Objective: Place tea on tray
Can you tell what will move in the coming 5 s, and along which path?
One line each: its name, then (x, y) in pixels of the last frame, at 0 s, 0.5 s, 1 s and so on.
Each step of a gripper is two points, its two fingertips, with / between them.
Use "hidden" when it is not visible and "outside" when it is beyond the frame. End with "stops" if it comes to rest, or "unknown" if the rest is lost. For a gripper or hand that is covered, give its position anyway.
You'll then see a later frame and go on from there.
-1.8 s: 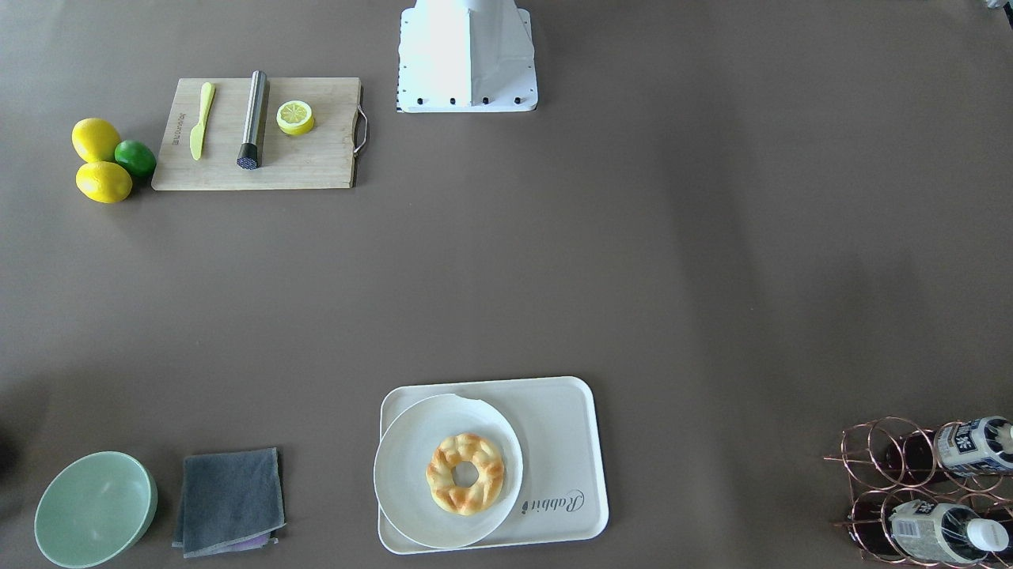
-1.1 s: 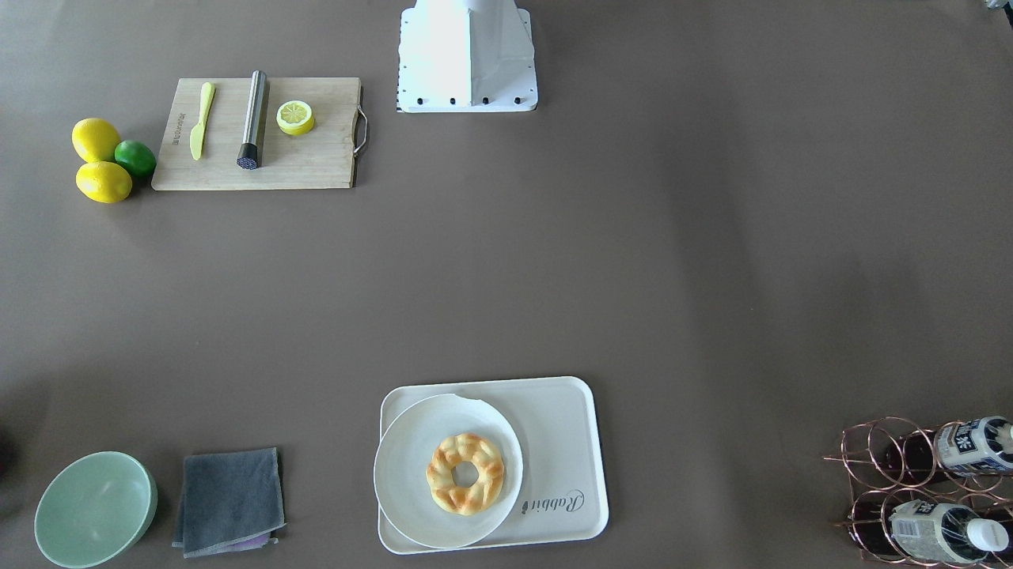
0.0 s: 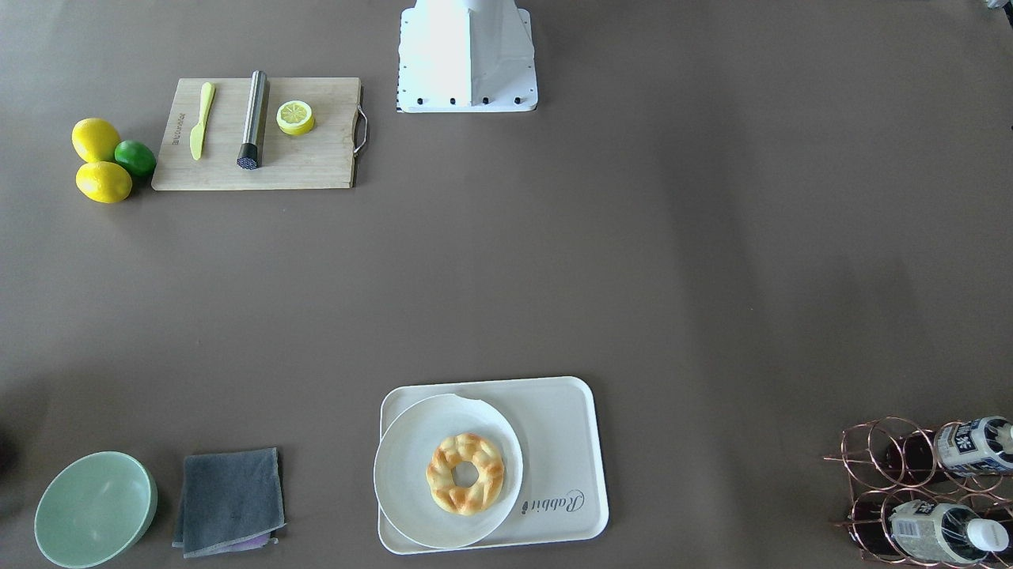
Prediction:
robot's left gripper: outside outside outside outside outside outside outside outside outside outside/(1009, 442) outside/(999, 444)

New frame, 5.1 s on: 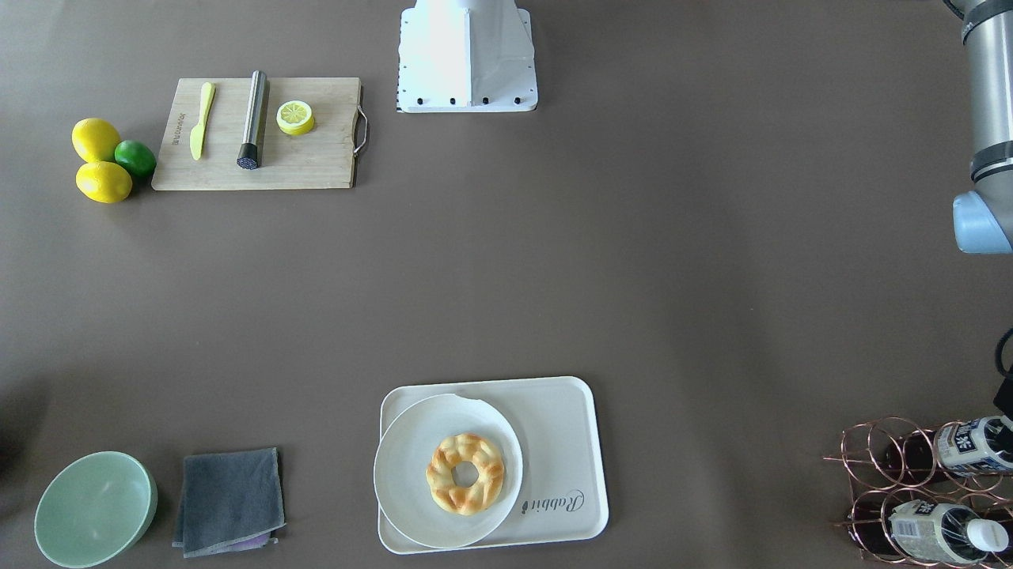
dark tea bottle with white cap: (950, 449) (950, 449) (950, 449) (950, 449) (950, 449) (964, 449) (926, 411) (867, 359) (808, 307) (614, 276) (519, 248)
robot's left gripper: outside/(999, 444) outside/(998, 440) outside/(1000, 439) outside/(999, 439) outside/(1003, 440) outside outside outside (914, 290)/(885, 276) (634, 255)/(611, 238) (481, 208)/(463, 193)

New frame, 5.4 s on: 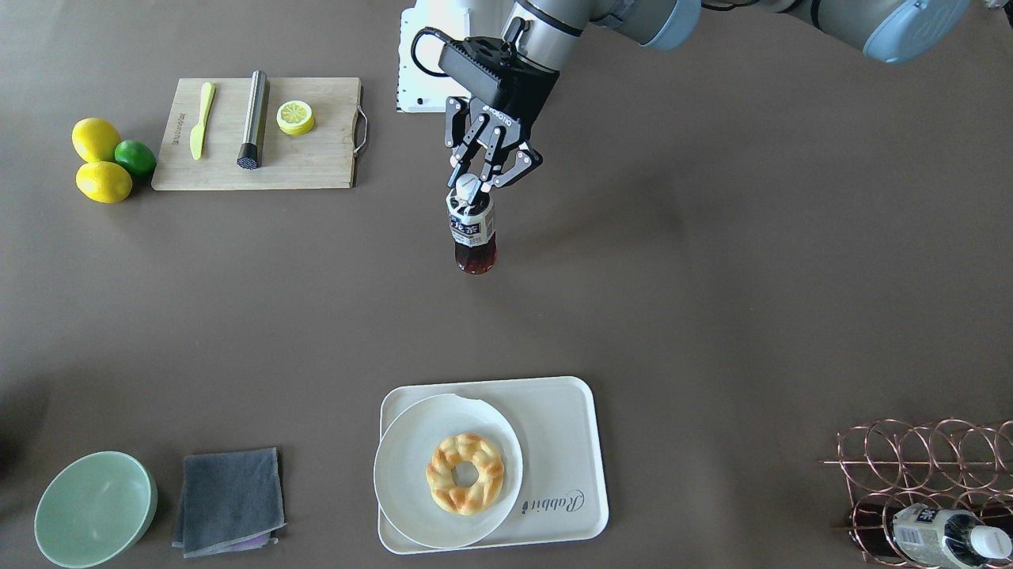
robot's left gripper: (470, 199)/(453, 185) (468, 197)/(452, 183) (469, 197)/(454, 183) (482, 195)/(438, 155) (546, 212)/(491, 170) (774, 254)/(714, 222) (997, 234)/(930, 213) outside/(1009, 178) stops
robot's right gripper: outside outside outside outside outside outside outside (188, 205)/(128, 260) (389, 179)/(340, 232) (476, 159)/(429, 204) (492, 154)/(447, 194)

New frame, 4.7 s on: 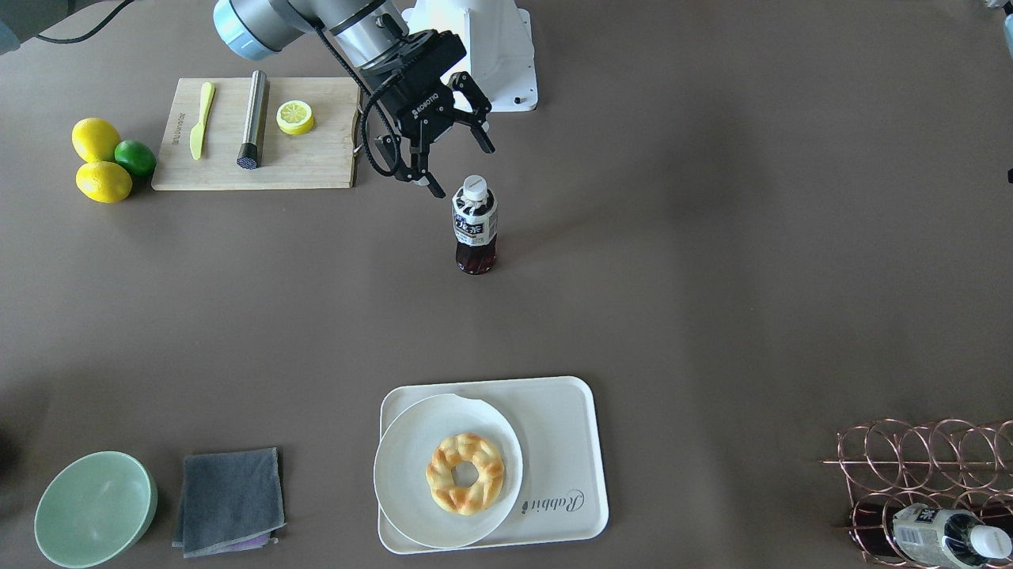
dark tea bottle with white cap: (475, 228) (475, 228) (475, 228) (475, 228) (475, 228) (483, 237) (494, 249) (526, 307) (553, 366) (556, 391) (559, 416)
robot's left gripper: outside/(1010, 178) outside/(1010, 177) outside/(1010, 176) outside/(1010, 176) outside/(1010, 176) outside/(1010, 175) outside/(1008, 168) outside outside stops
robot's right gripper: (489, 154)/(444, 195) (491, 158)/(446, 197) (491, 165)/(444, 202) (508, 168)/(463, 204) (503, 175)/(462, 208) (498, 185)/(477, 202) (504, 195)/(484, 209) (547, 263)/(525, 277) (593, 363)/(569, 376) (603, 414)/(578, 426) (603, 416)/(577, 429)

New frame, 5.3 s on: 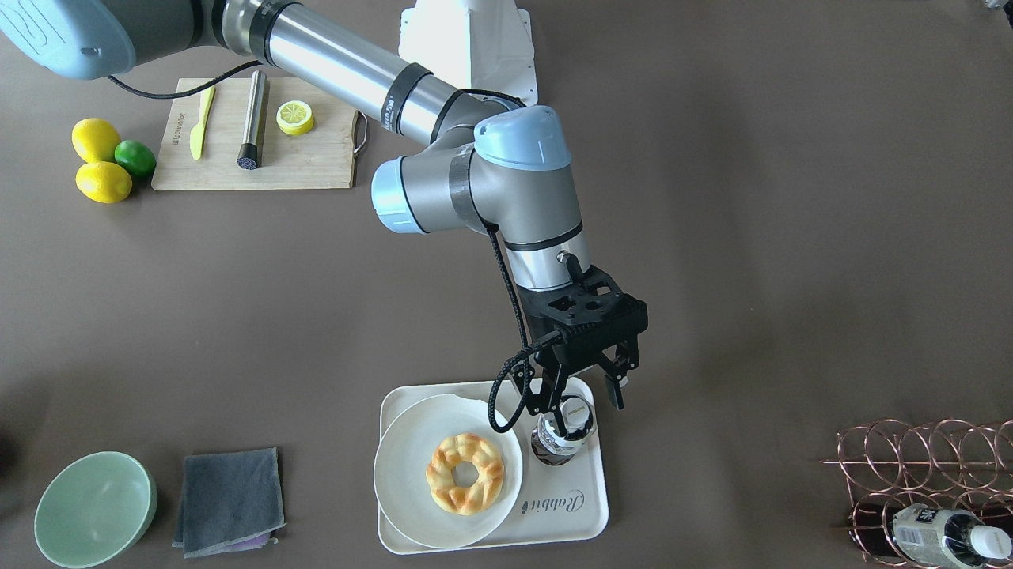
robot's left gripper: outside outside outside outside outside outside/(1008, 133) stops
robot's right gripper: (613, 408)/(566, 431) (626, 393)/(554, 430) (508, 358)/(429, 397) (238, 306)/(151, 327) outside outside outside outside outside outside outside

